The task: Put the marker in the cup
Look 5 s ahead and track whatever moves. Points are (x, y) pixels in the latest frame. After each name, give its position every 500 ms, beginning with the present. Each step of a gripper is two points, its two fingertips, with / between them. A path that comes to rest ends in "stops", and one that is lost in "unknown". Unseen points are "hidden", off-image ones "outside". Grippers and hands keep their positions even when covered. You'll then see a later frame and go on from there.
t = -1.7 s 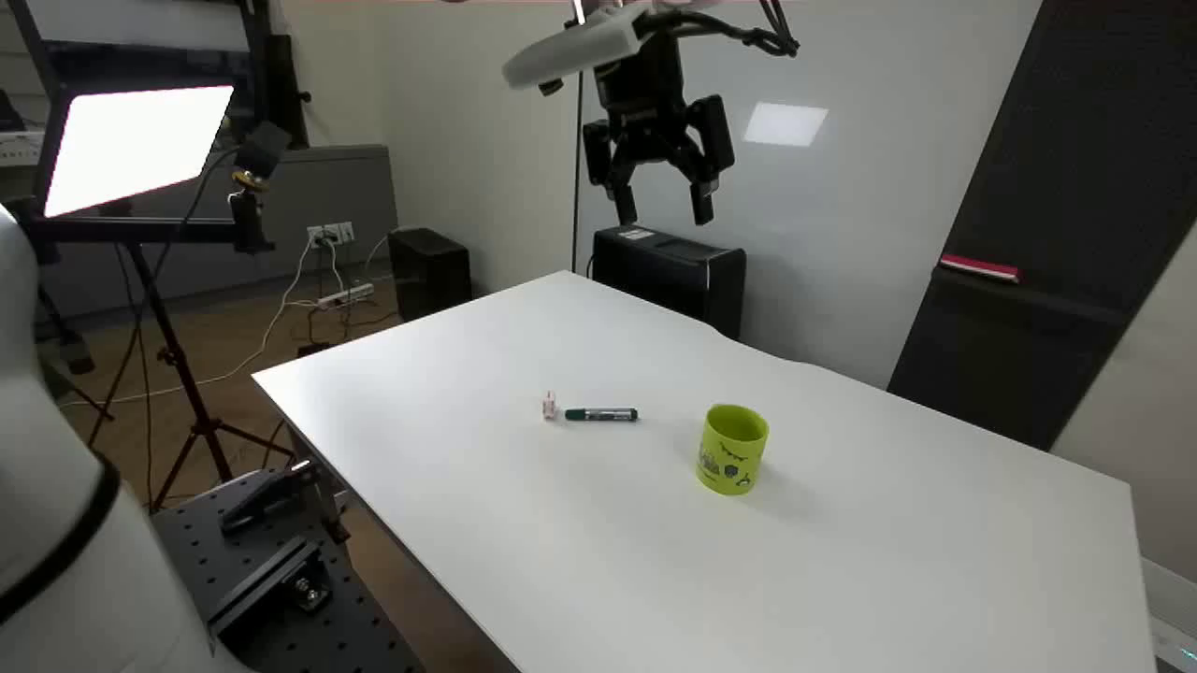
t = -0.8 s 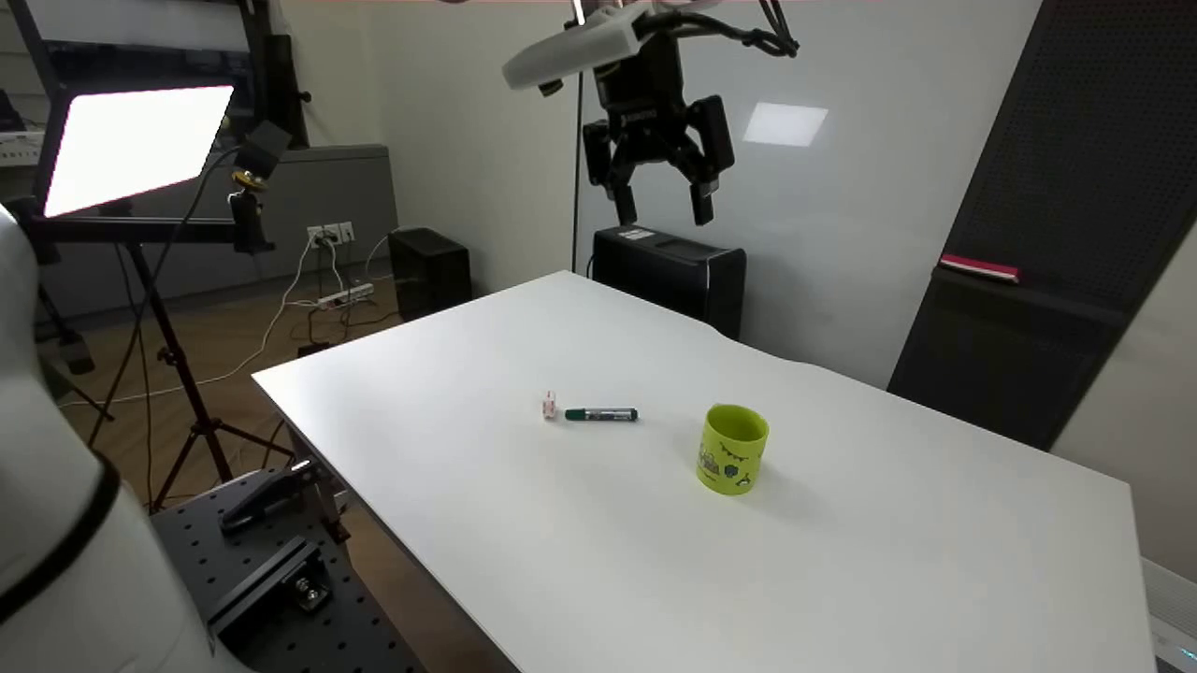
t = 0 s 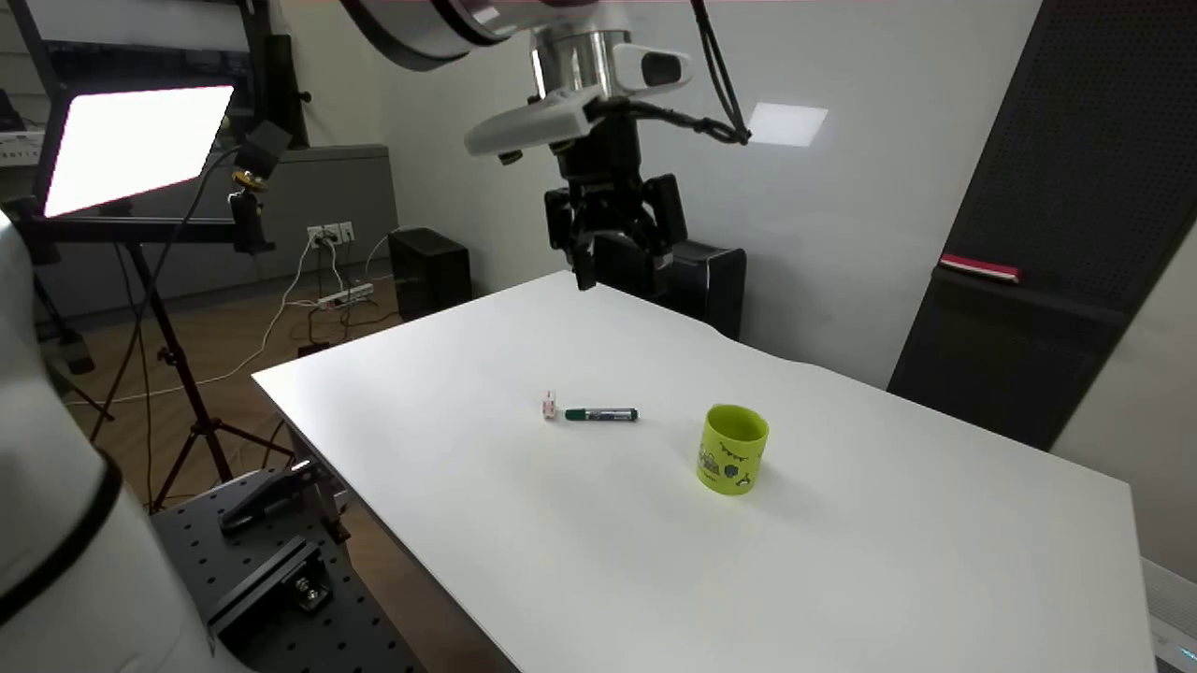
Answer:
gripper: (657, 290)/(592, 286) (605, 361)/(569, 341) (575, 406)/(569, 374) (559, 406)/(560, 378) (579, 393)/(576, 369) (590, 399)/(586, 374) (590, 398)/(586, 374) (585, 400)/(583, 375) (588, 409)/(589, 383) (594, 416)/(590, 390) (585, 424)/(582, 398)

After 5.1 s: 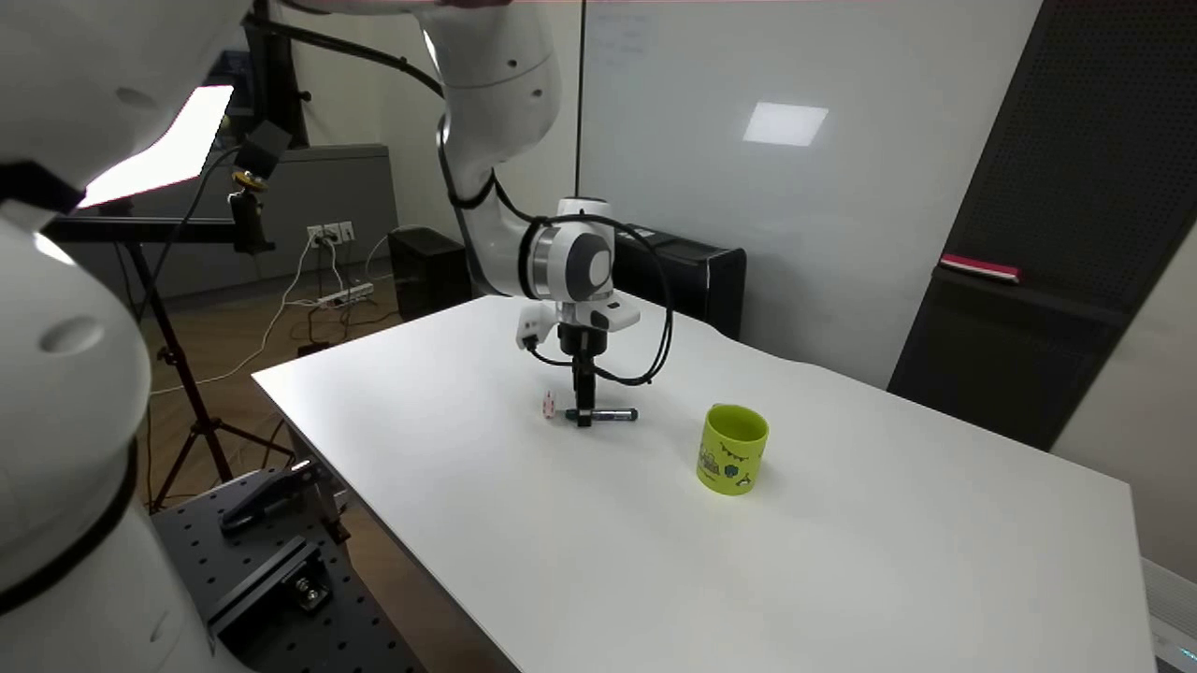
green-capped marker: (600, 415) (600, 412) (602, 409) (613, 402) (623, 390) (635, 379) (650, 376) (667, 378) (666, 367) (676, 365) (692, 363)
gripper: (584, 424)/(582, 398) (584, 418)/(582, 402) (585, 415)/(585, 409) (596, 408)/(596, 403) (602, 397)/(602, 392) (618, 381)/(619, 376) (628, 379)/(630, 375) (647, 384)/(649, 379) (644, 367)/(647, 360) (653, 364)/(657, 357) (672, 358)/(678, 351)

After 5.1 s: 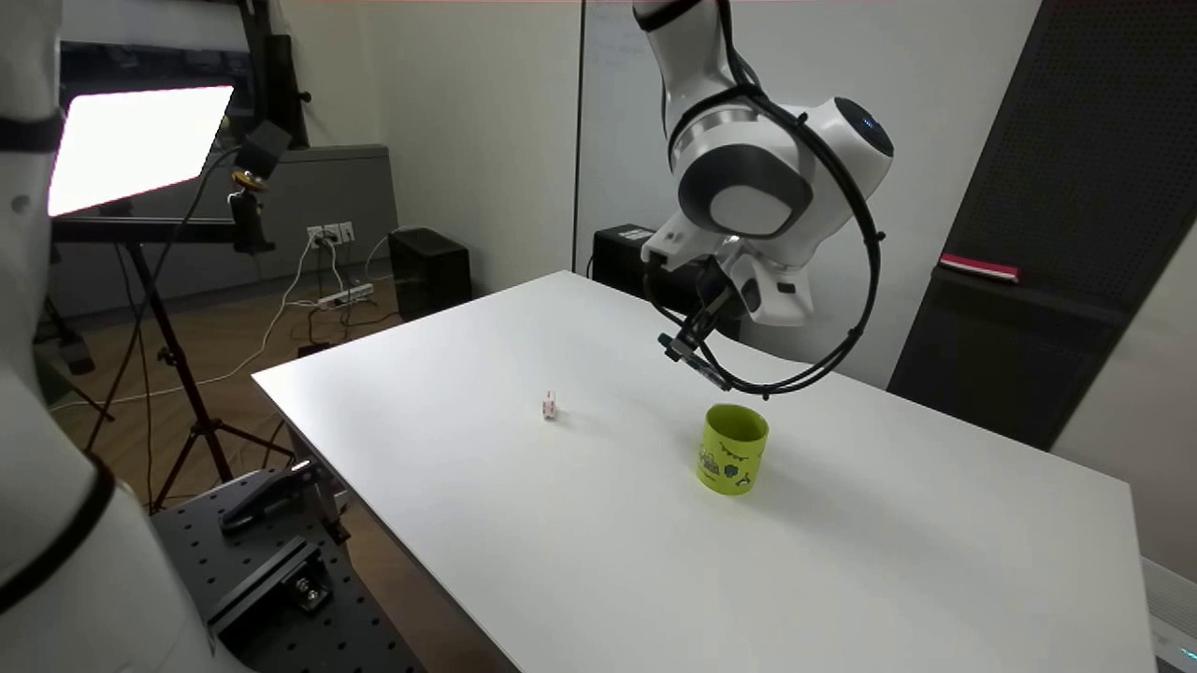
green-capped marker: (694, 363) (697, 363) (719, 377) (732, 386) (732, 403) (728, 418) (726, 427) (727, 435) (729, 443) (731, 451) (731, 452)
gripper: (673, 358)/(679, 350) (674, 355)/(680, 347) (691, 365)/(699, 356) (707, 373)/(715, 364) (702, 381)/(710, 372) (701, 392)/(710, 384) (700, 408)/(708, 399) (695, 415)/(712, 398) (688, 419)/(723, 382) (672, 414)/(701, 373) (620, 382)/(631, 343)

